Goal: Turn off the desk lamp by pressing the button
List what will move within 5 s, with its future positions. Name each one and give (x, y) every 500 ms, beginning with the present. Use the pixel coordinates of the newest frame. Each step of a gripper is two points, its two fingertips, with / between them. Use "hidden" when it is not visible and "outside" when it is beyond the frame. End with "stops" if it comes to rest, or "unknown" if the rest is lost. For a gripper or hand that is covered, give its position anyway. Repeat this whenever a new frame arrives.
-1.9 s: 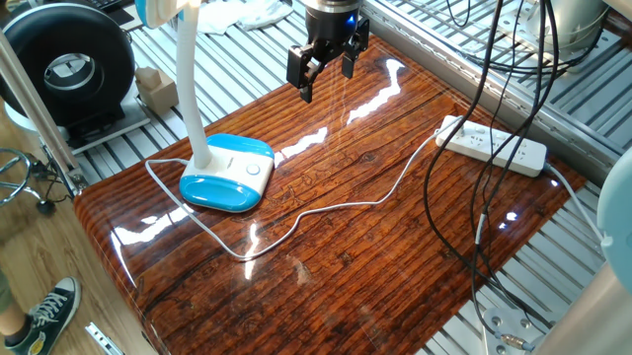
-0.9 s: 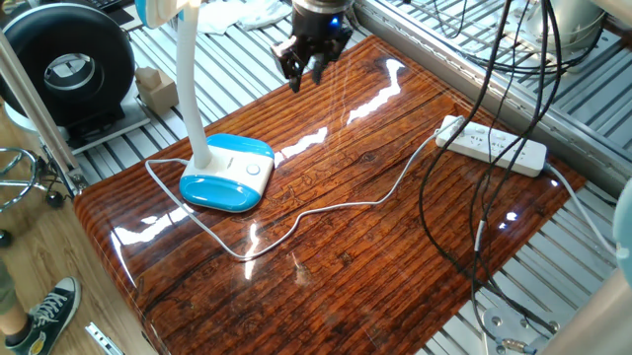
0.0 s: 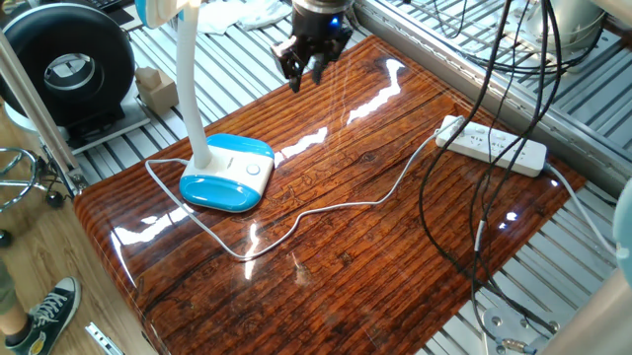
gripper: (304, 86)/(305, 86) (294, 81)/(295, 81) (292, 87)/(293, 86) (291, 90)/(292, 90) (291, 102)/(292, 102) (289, 107)/(290, 107) (302, 103)/(302, 102) (309, 108)/(309, 108) (301, 112)/(302, 112) (294, 125)/(295, 125) (289, 136)/(290, 135)

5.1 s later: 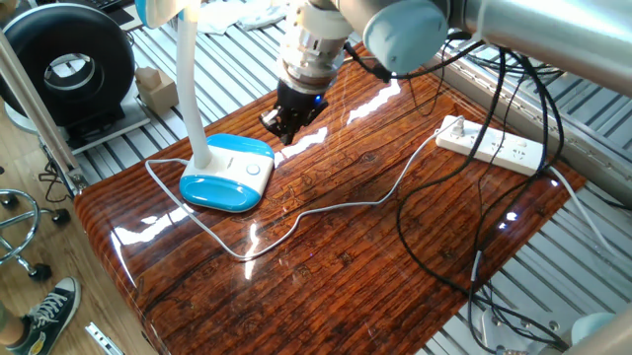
gripper: (267, 149)/(268, 148) (259, 155)/(260, 154) (255, 162)/(255, 161) stops

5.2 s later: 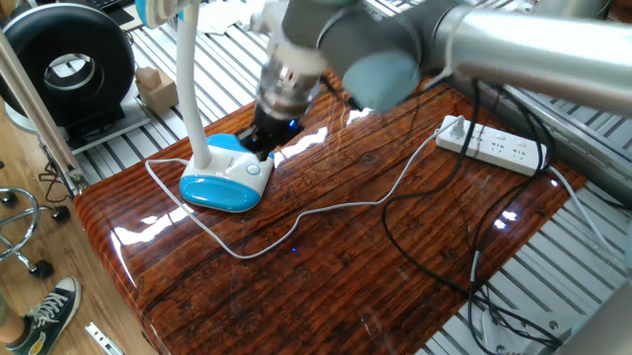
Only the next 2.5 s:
gripper: (260, 158)/(261, 158) (276, 146)/(277, 145) (287, 140)/(288, 139) (294, 136)/(294, 136) stops

